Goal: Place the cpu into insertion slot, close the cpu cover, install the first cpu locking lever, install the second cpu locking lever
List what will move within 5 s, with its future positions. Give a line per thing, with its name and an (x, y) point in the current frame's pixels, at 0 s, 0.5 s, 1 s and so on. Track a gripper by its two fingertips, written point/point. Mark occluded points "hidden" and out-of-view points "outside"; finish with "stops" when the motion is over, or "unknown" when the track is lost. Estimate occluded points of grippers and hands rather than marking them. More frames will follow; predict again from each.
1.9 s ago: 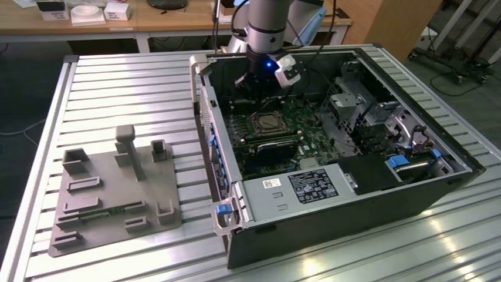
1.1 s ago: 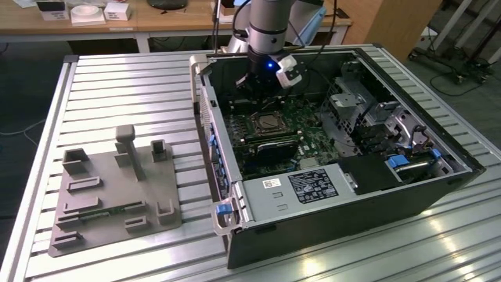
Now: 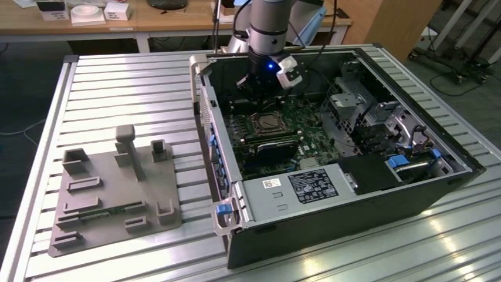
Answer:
gripper: (259, 110)/(259, 110) (260, 110)/(260, 110) (262, 111)/(261, 111) (263, 111)/(263, 111) (265, 111)/(265, 111) (267, 111)/(267, 111) stops

